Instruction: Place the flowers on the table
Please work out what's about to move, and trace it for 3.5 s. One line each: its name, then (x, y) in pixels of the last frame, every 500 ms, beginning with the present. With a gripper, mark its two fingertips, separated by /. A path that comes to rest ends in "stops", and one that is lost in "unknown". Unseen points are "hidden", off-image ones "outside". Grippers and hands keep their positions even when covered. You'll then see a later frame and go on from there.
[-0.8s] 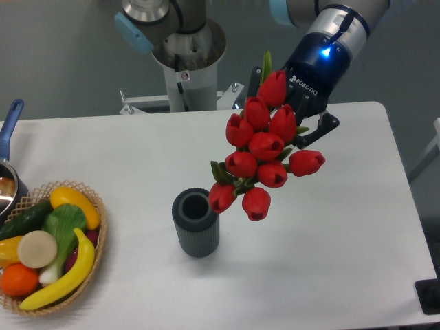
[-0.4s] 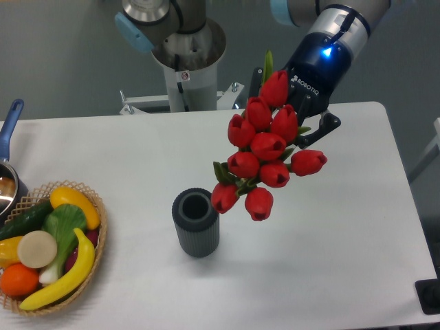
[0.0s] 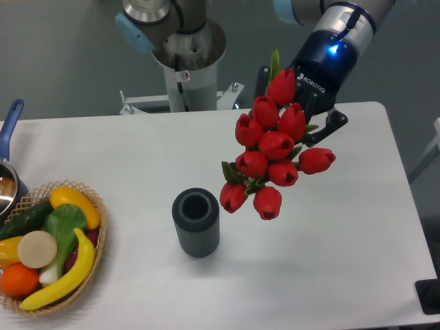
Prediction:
red tulip bouquet: (274, 151) (286, 166) (308, 182) (329, 195) (317, 226) (296, 257) stops
gripper: (280, 161)/(255, 144) (287, 166)/(261, 151) (319, 180)/(293, 170) (341, 189)/(315, 182) (351, 194)/(327, 189) (340, 196)/(322, 191) (359, 201)/(316, 187) (388, 173)/(344, 163)

